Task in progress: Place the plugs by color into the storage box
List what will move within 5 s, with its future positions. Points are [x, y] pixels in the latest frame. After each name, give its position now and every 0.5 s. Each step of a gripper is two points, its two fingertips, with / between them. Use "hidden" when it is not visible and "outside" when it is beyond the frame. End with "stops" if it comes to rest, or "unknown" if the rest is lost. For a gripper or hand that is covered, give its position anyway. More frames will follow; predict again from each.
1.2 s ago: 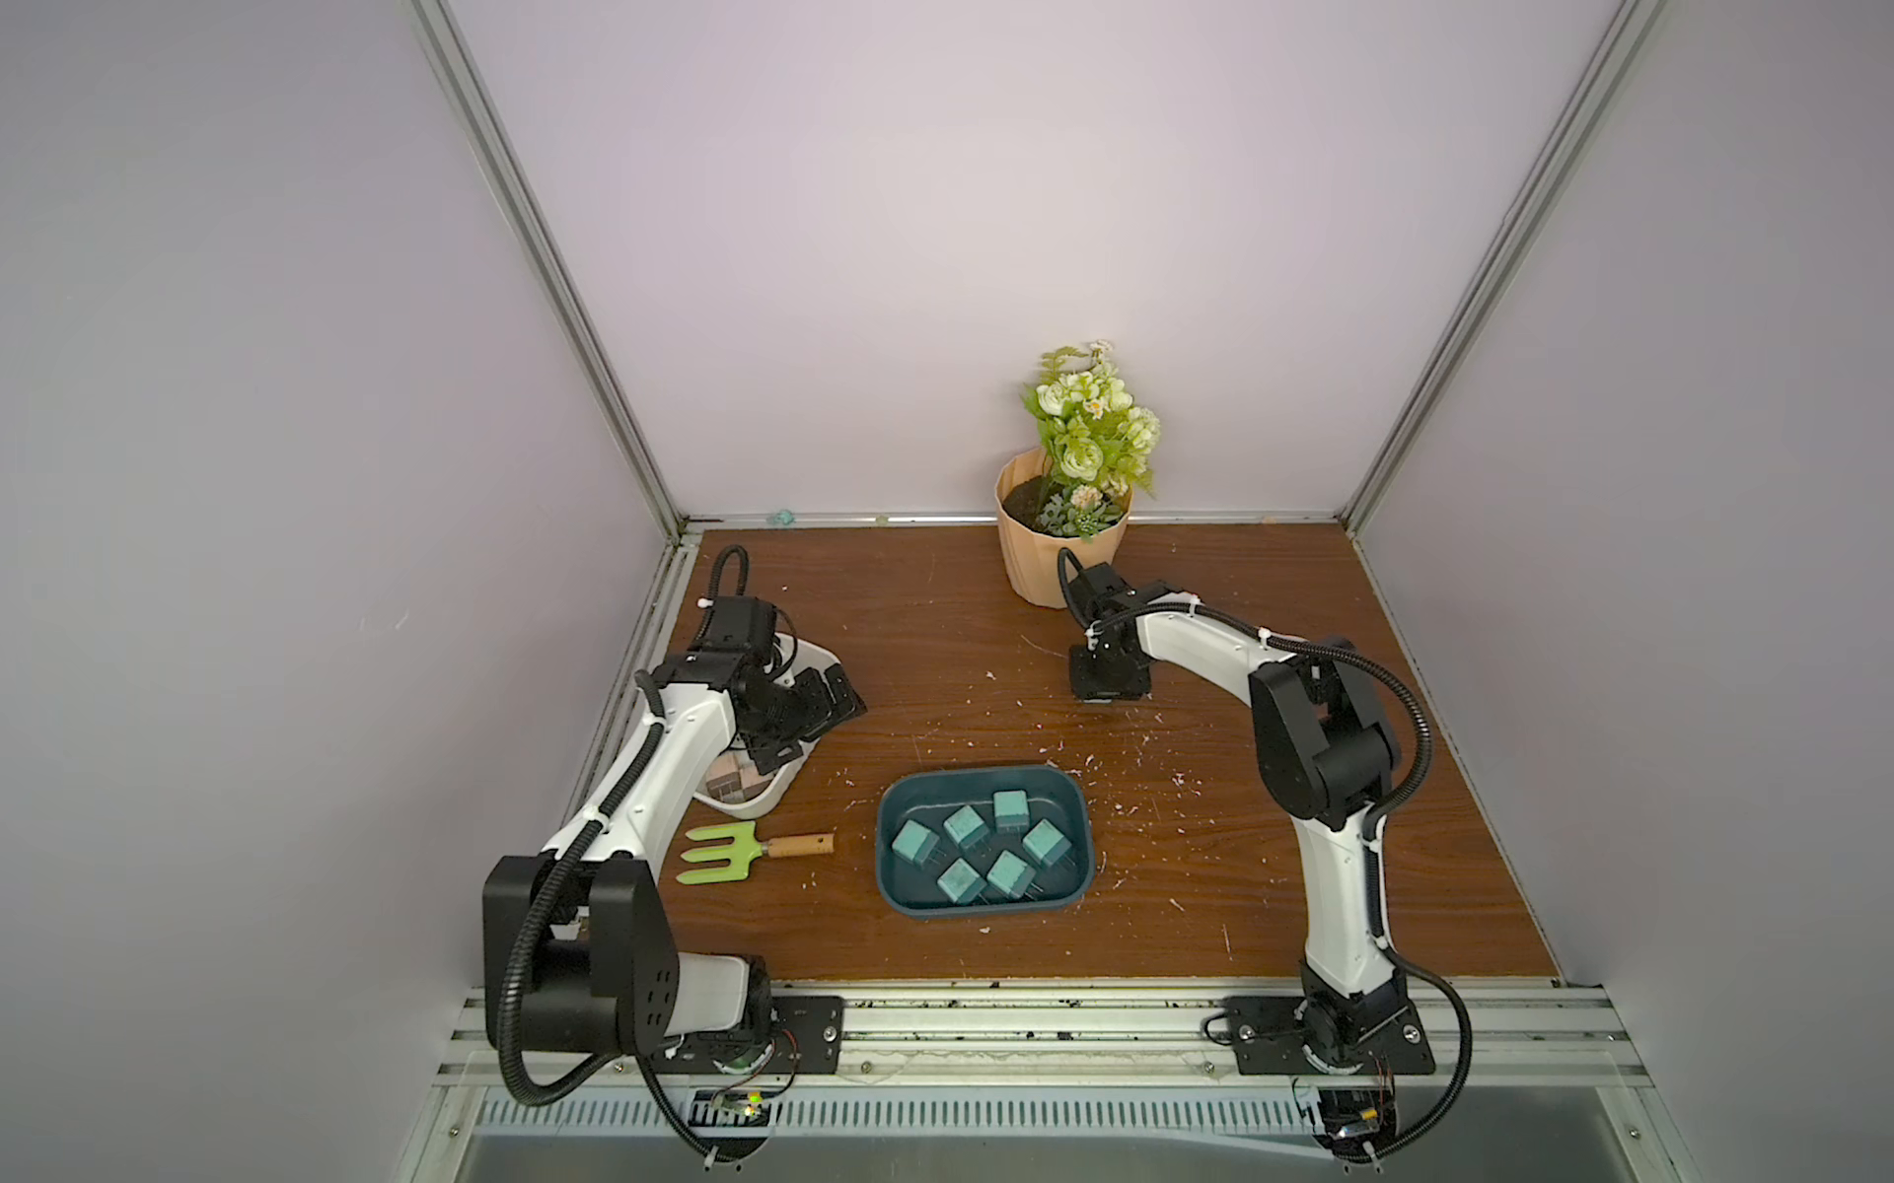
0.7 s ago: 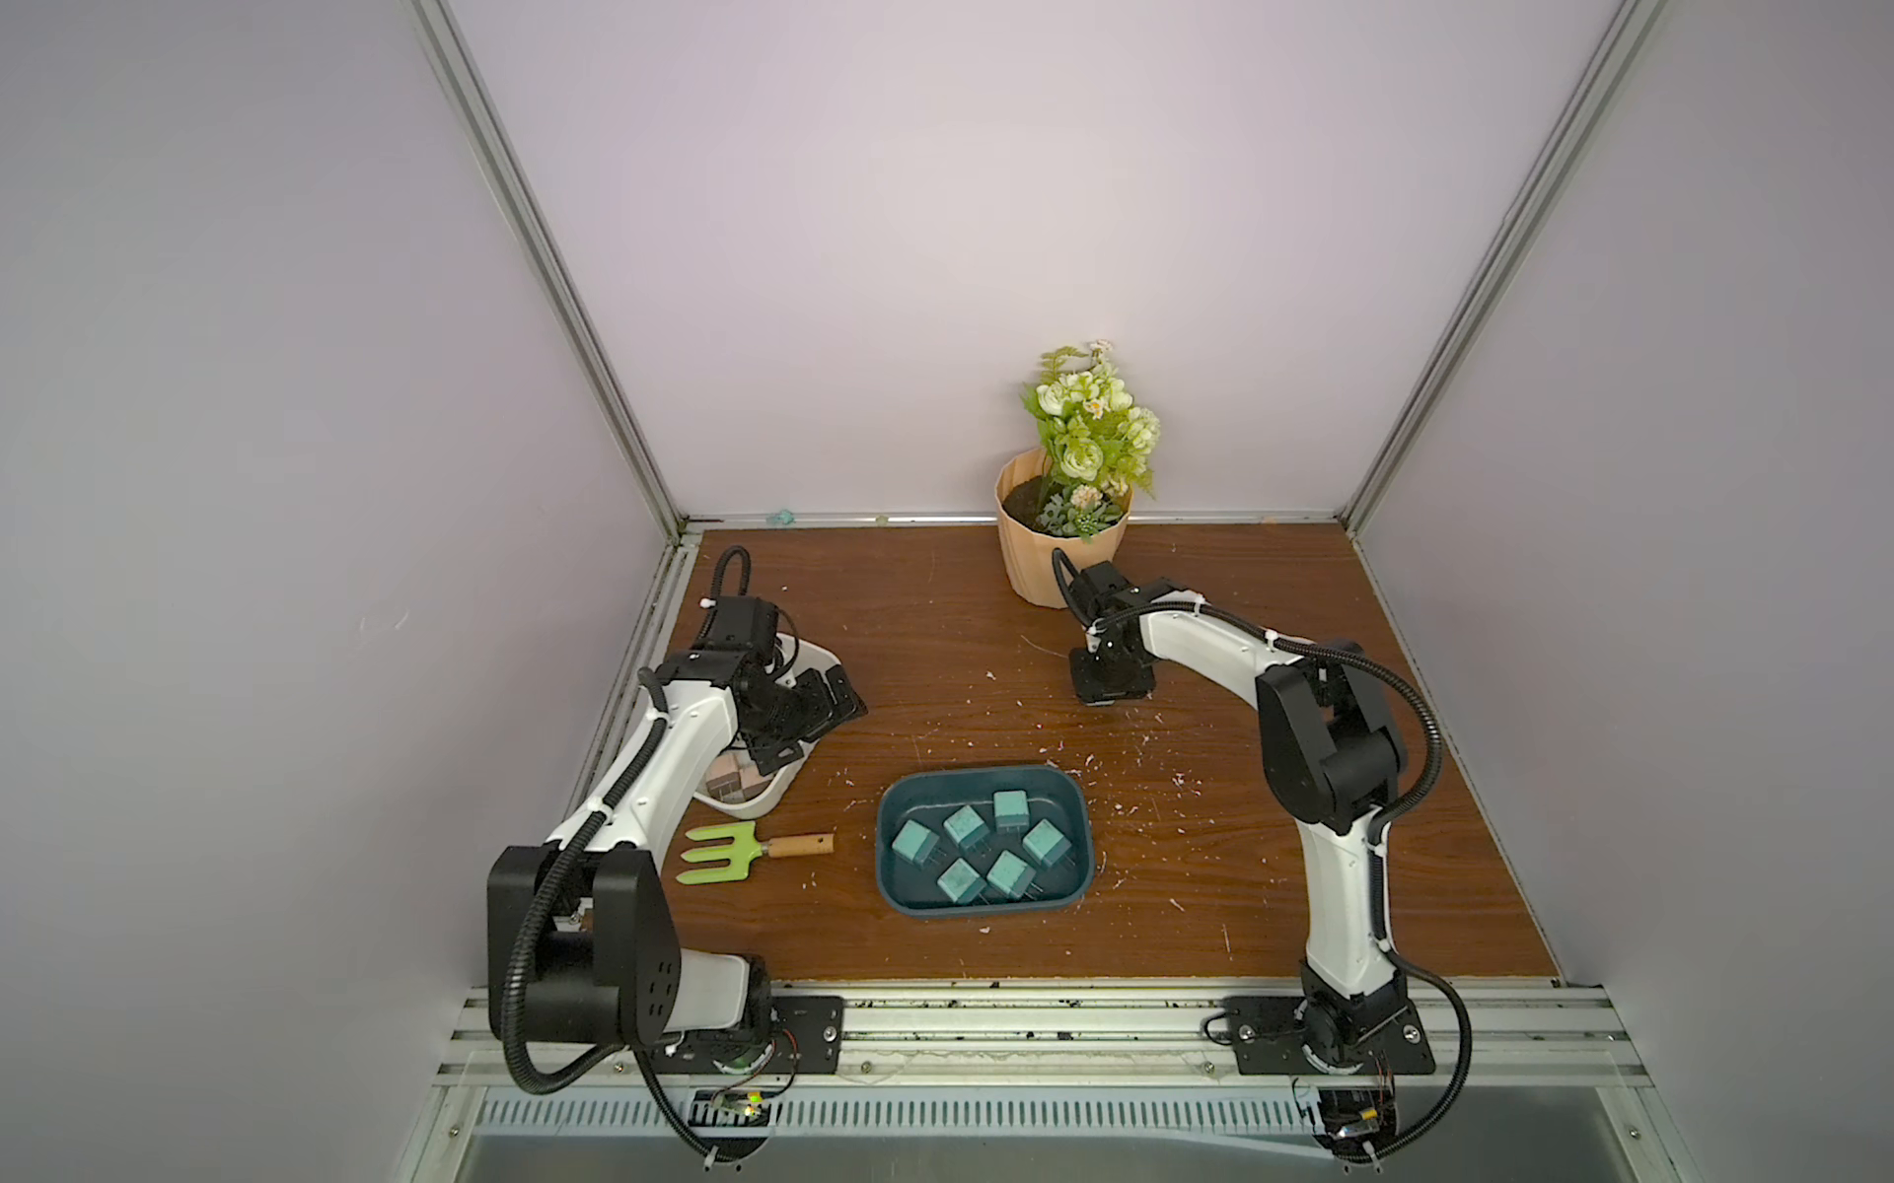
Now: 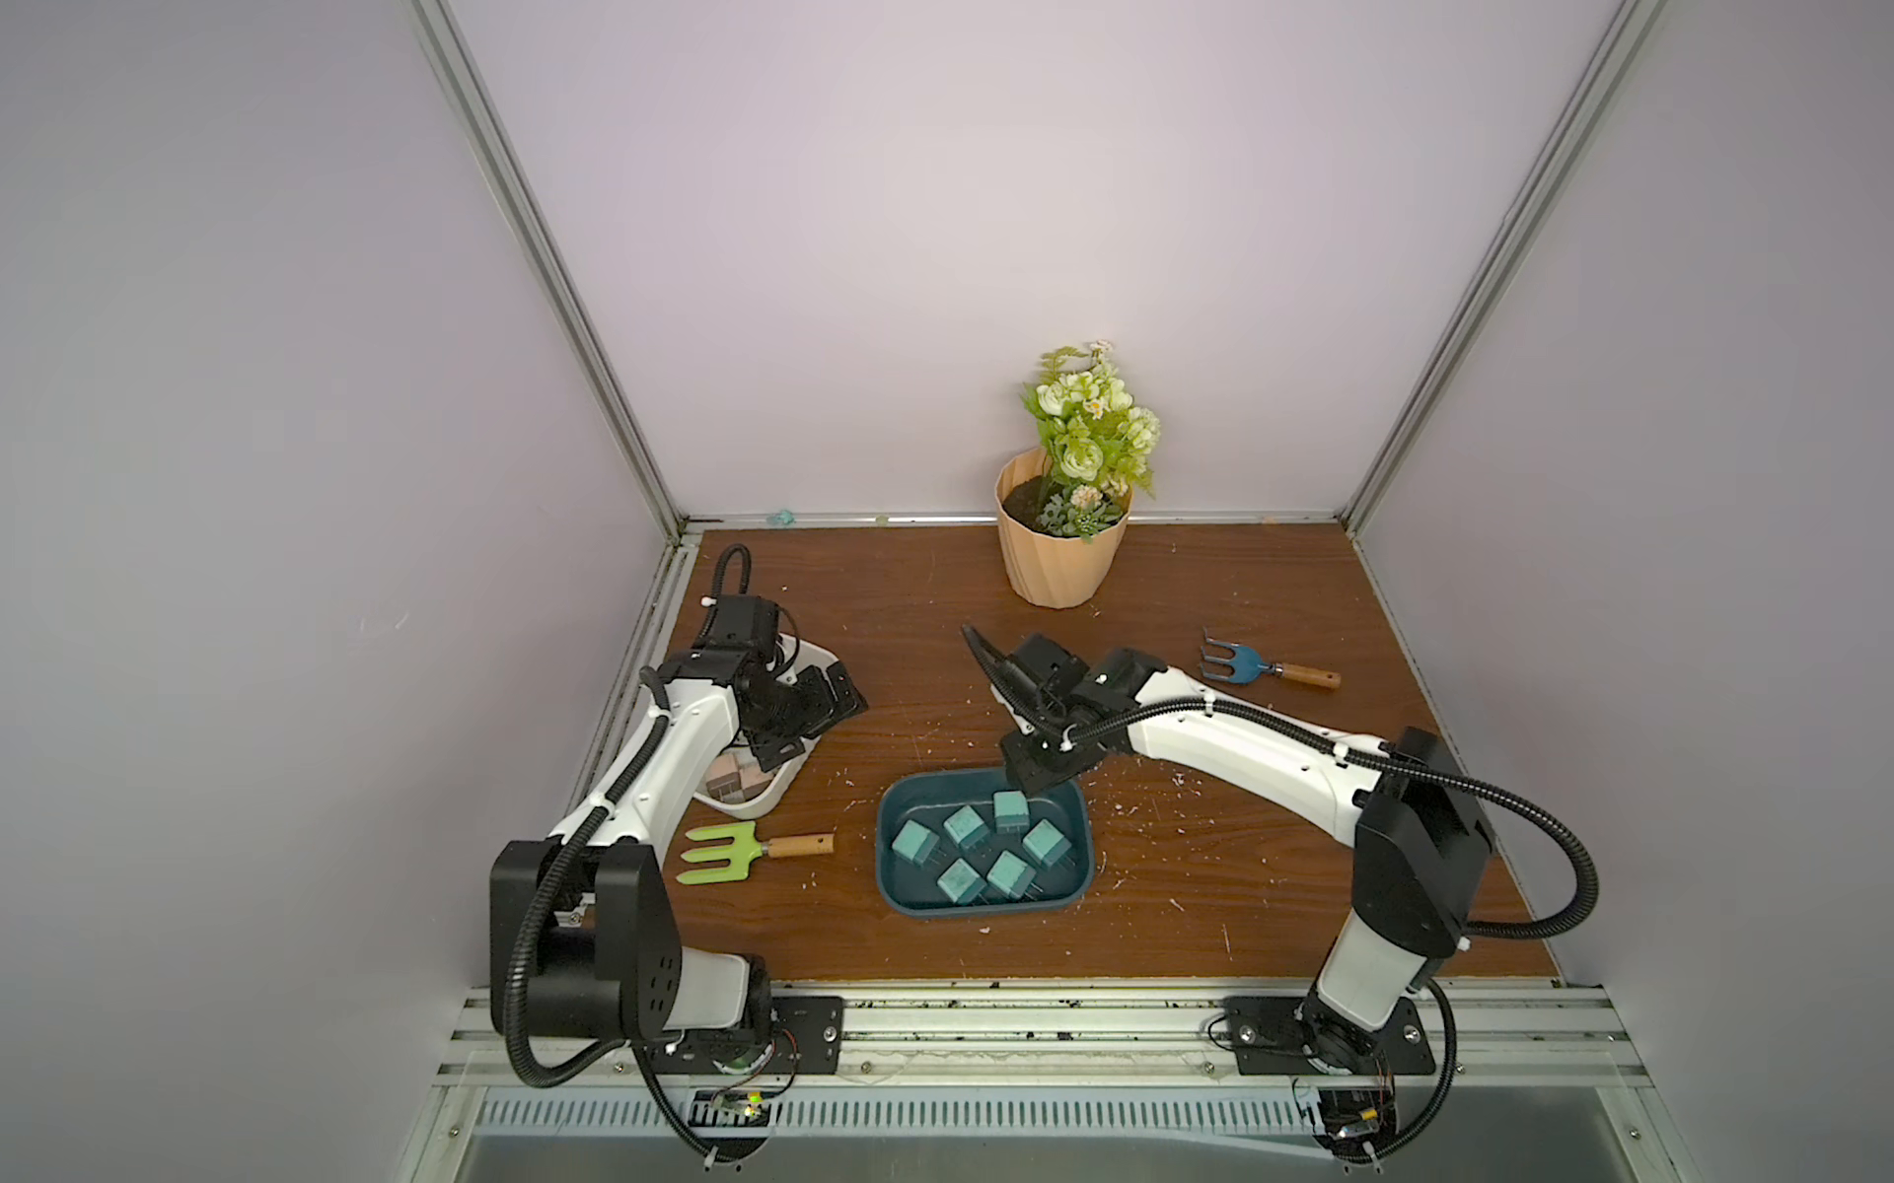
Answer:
dark teal storage box: [983, 840] [983, 840] [983, 840] [983, 840] [983, 843] [983, 843] [988, 838] [1040, 798] [1096, 757] stops
white storage box: [767, 728] [767, 728] [767, 728] [767, 728] [764, 731] [769, 734] [790, 737] [866, 730] [927, 715] stops
teal plug: hidden hidden hidden hidden hidden [917, 890] [923, 886] [975, 842] [1032, 794] stops
left gripper: [763, 769]/[787, 751] [766, 769]/[790, 751] [767, 777]/[790, 759] [764, 778]/[787, 760] [752, 748]/[778, 737] [769, 746]/[796, 740] [808, 747]/[834, 742] [890, 727]/[915, 725] [933, 693]/[961, 693] [848, 691]/[877, 691] [733, 723]/[764, 723]
right gripper: [1021, 790]/[1045, 778] [954, 869]/[978, 852] [911, 898]/[935, 880] [906, 899]/[932, 881] [930, 870]/[961, 851] [1046, 749]/[1072, 737] [1080, 773]/[1102, 762] [1129, 746]/[1147, 738] [1204, 702]/[1226, 697] [1267, 709]/[1296, 708] [1348, 733]/[1382, 740]

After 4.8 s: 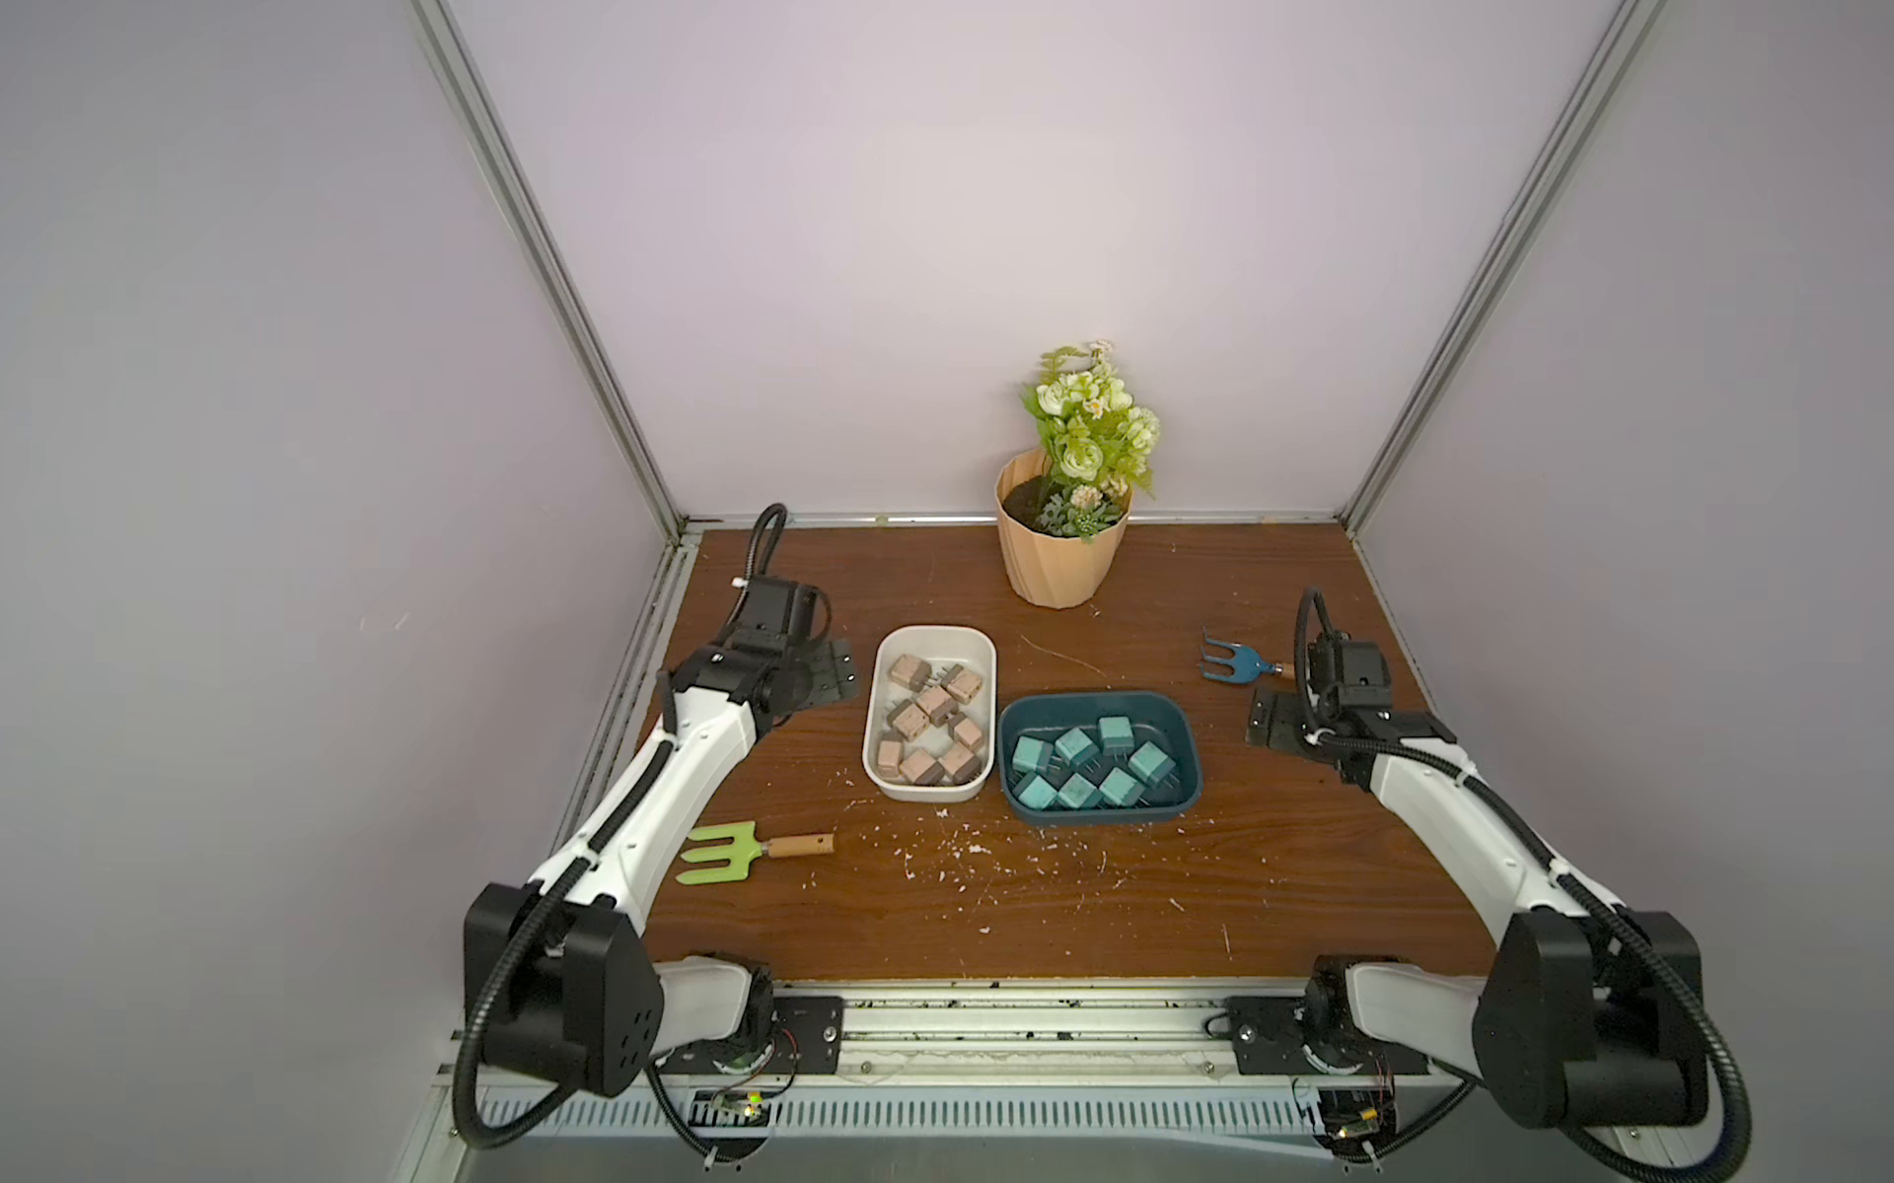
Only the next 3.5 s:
left gripper: [752, 713]/[781, 713] [704, 739]/[737, 739] [697, 702]/[730, 701] [708, 662]/[744, 657] [689, 677]/[724, 671] [736, 681]/[768, 678] [746, 657]/[775, 654] [746, 657]/[775, 654]
right gripper: [1329, 751]/[1358, 754] [1376, 707]/[1417, 719] [1356, 704]/[1394, 716] [1359, 704]/[1395, 716] [1364, 711]/[1402, 720] [1365, 719]/[1402, 730] [1325, 678]/[1357, 687] [1293, 665]/[1326, 668]

